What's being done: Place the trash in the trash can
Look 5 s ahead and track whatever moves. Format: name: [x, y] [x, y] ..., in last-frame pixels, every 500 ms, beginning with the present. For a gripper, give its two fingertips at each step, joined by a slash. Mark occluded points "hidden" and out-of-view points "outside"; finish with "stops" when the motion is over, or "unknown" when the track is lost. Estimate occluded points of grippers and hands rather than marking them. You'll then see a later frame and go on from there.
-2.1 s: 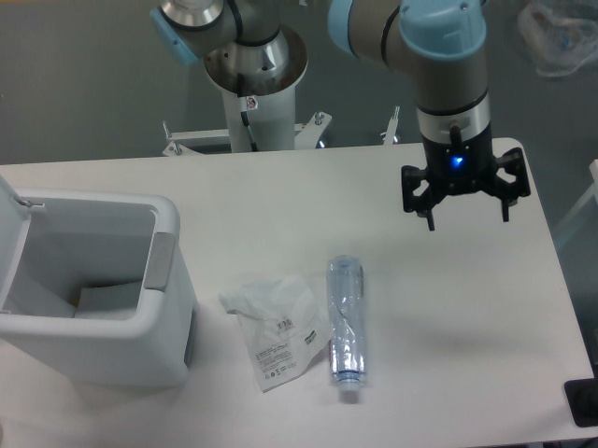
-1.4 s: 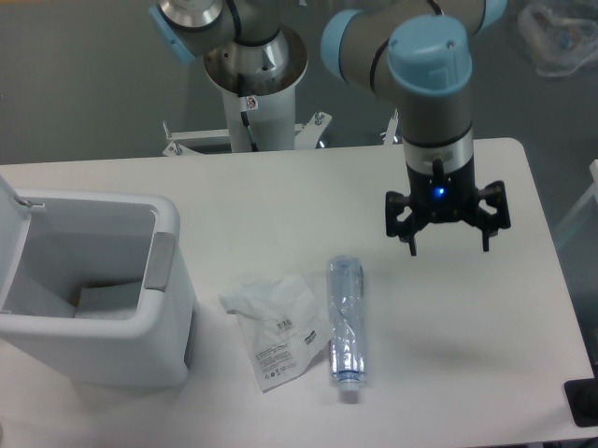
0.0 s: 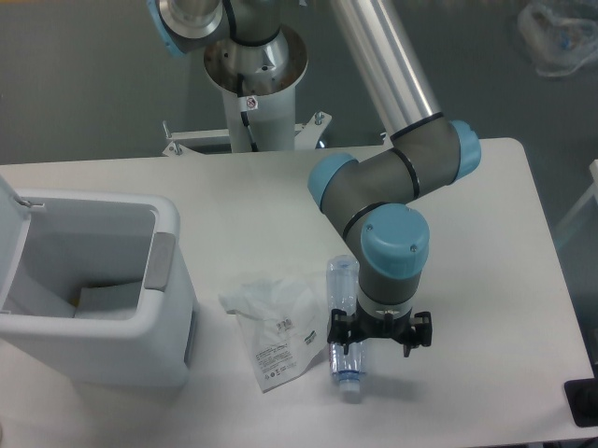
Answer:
clear plastic bottle: [347, 322] [347, 322] [346, 324] [345, 327] [345, 326] [347, 323] [378, 319] [384, 317] [294, 300] [171, 277] [49, 254]
gripper: [406, 350]/[351, 348] [389, 363]/[336, 359] [385, 367]/[334, 364] [377, 368]/[333, 365] [373, 367]/[335, 364] [371, 367]/[339, 364] [401, 367]/[364, 365] [449, 356]/[400, 360] [329, 311]/[267, 309] [120, 258]/[56, 245] [30, 278]/outside

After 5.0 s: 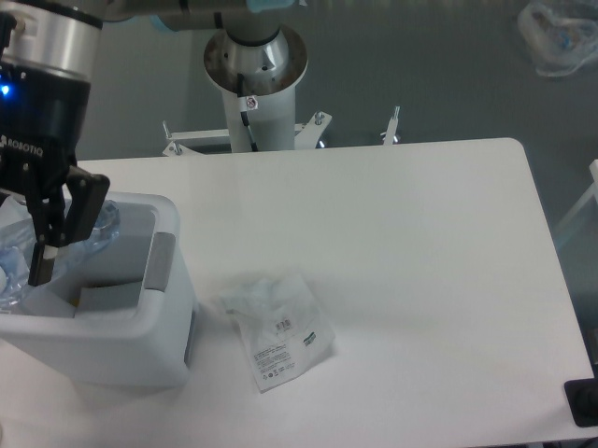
clear plastic bottle: [49, 254] [91, 291] [92, 307] [95, 311] stops
white plastic wrapper: [278, 328] [278, 328] [278, 328] [278, 328] [278, 328] [278, 328] [278, 328] [277, 328] [281, 332] [283, 330] [262, 308]
gripper: [30, 278]/outside [47, 298]/outside [95, 298]/[8, 272] [385, 316]/[309, 320] [408, 346]/[348, 335] [395, 346]/[344, 329] [372, 351]/[324, 332] [337, 349]/[305, 334] [318, 341]/[318, 341] [337, 336]/[337, 336] [354, 313]/[354, 313]

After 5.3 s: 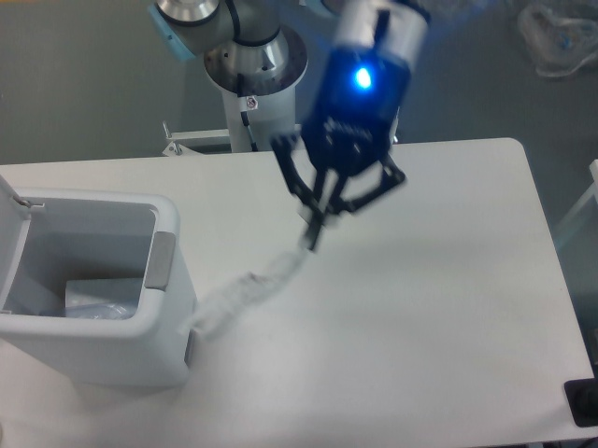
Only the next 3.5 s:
white plastic wrapper: [248, 293] [126, 213] [77, 203] [72, 230] [92, 277] [101, 298] stops
gripper: [312, 247]/[312, 247] [179, 164]/[179, 164] [105, 168]/[105, 168] [94, 205]/[94, 205] [119, 234]/[74, 190] [348, 226]/[273, 204] [568, 205]/[493, 209] [596, 191]/[524, 193]

